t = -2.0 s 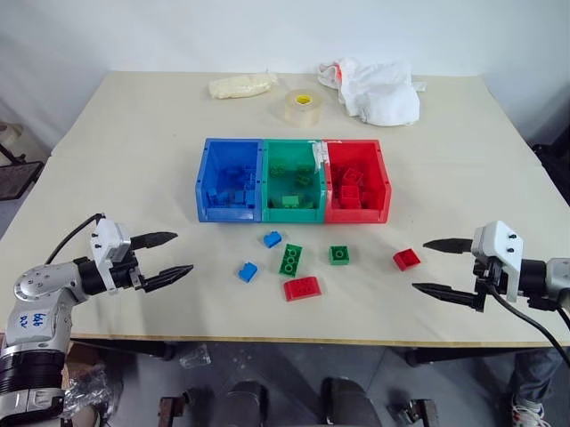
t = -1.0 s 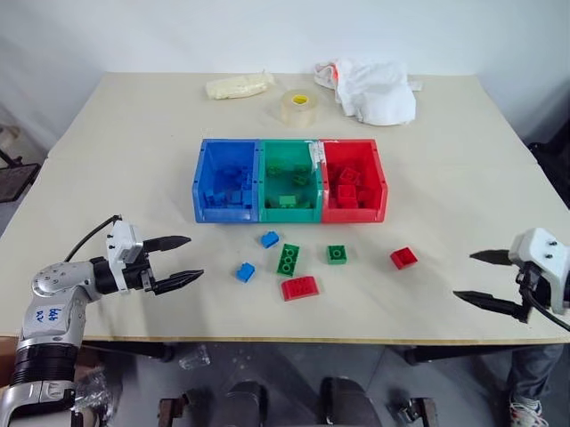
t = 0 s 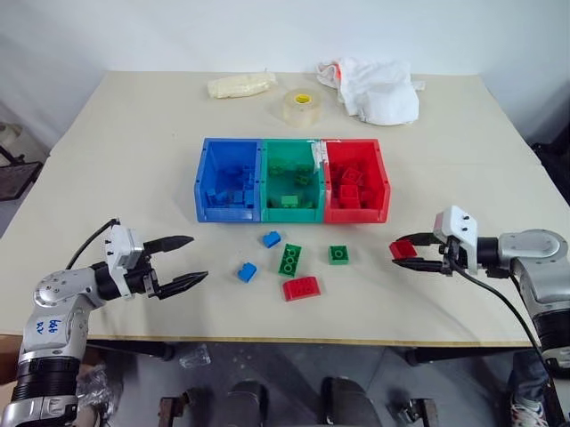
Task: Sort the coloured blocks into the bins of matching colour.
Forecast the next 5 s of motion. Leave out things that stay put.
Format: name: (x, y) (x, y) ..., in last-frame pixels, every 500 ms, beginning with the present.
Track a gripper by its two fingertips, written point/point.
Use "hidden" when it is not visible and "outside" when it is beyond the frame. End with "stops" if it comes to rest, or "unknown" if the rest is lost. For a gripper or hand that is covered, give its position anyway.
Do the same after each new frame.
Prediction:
small red block: (403, 250) (369, 152) (353, 170) (356, 172) (359, 172) (357, 172) hidden hidden (348, 171) stops
small green block: (338, 255) (333, 254) (334, 254) (336, 254) (338, 254) (338, 253) (313, 158) (294, 163) (283, 175) (279, 180) (281, 180)
left gripper: (194, 238)/(208, 272) (198, 233)/(212, 266) (202, 234)/(215, 269) (202, 238)/(214, 274) (199, 239)/(208, 278) (192, 252)/(203, 292) (199, 240)/(211, 281) (201, 242)/(211, 282) (199, 244)/(208, 283) (198, 246)/(207, 286) (197, 251)/(207, 291)
right gripper: (395, 240)/(391, 261) (367, 141)/(353, 165) (381, 164)/(364, 202) (427, 256)/(422, 295) (350, 236)/(347, 273) (331, 242)/(327, 262) (309, 146)/(298, 172) (340, 183)/(332, 214) (388, 237)/(386, 275) (382, 257)/(382, 296) (327, 267)/(328, 294)

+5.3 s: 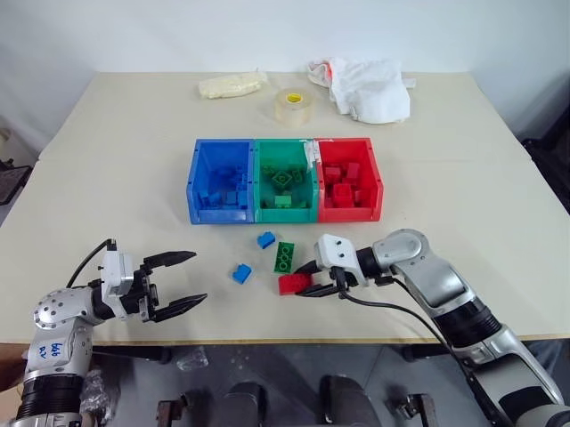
long red block: (295, 284) (334, 187) (343, 184) (343, 190) (345, 190) (343, 190) (338, 189) (338, 190) (339, 190) (341, 190) (344, 189)
long green block: (284, 257) (284, 257) (287, 257) (288, 257) (289, 257) (287, 257) (283, 258) (285, 203) (290, 171) (295, 180) (300, 189)
left gripper: (197, 254)/(208, 294) (206, 245)/(216, 286) (211, 243)/(220, 284) (206, 244)/(215, 284) (203, 246)/(213, 286) (205, 251)/(216, 292) (204, 254)/(216, 295) (206, 250)/(218, 291) (194, 256)/(207, 295) (172, 269)/(188, 307) (151, 282)/(168, 319)
right gripper: (294, 272)/(295, 294) (340, 176)/(332, 197) (354, 169)/(347, 207) (382, 210)/(378, 252) (359, 236)/(358, 277) (285, 237)/(286, 277) (276, 241)/(276, 279) (286, 184)/(273, 223) (310, 164)/(294, 205) (339, 195)/(332, 235) (368, 226)/(370, 265)

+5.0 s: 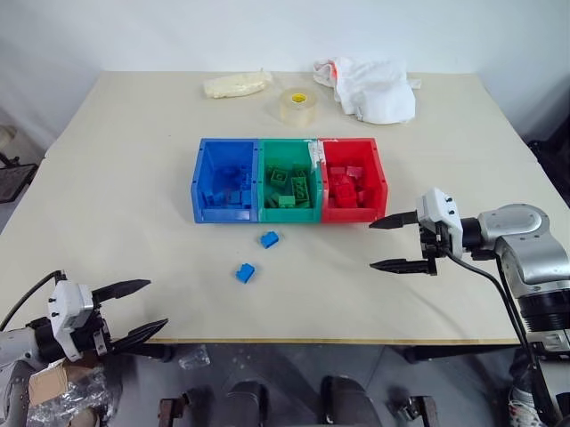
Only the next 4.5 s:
small red block: (354, 173) (355, 173) (354, 173) (353, 172) (351, 171) (352, 172) (359, 173) (366, 174) stops
small green block: (279, 178) (280, 178) (280, 178) (278, 178) (276, 177) (276, 177) (283, 177) (289, 178) stops
long red block: (344, 189) (345, 190) (345, 189) (343, 189) (341, 189) (341, 189) (348, 190) (355, 191) stops
long green block: (300, 189) (301, 189) (300, 189) (299, 189) (297, 189) (297, 189) (304, 189) (311, 189) stops
small blue block: (245, 272) (245, 272) (243, 269) (236, 242) (229, 208) (225, 181) (232, 181) (239, 180) hidden hidden
small blue block: (269, 239) (270, 238) (270, 238) (268, 239) (267, 239) (267, 239) (273, 239) (278, 238) (277, 223) (272, 199)
left gripper: (151, 282)/(168, 319) (225, 254)/(241, 289) (246, 257)/(254, 277) (228, 248)/(238, 271) (204, 235)/(217, 265) (169, 246)/(183, 283) (214, 237)/(228, 271) (259, 228)/(273, 258) (275, 212)/(288, 235) (272, 191)/(281, 204)
right gripper: (368, 226)/(370, 265) (364, 225)/(362, 264) (366, 226)/(360, 265) (365, 225)/(359, 264) (364, 224)/(359, 263) (364, 225)/(360, 264) (368, 225)/(362, 265) (372, 226)/(364, 266) (376, 225)/(366, 265) (379, 224)/(370, 262)

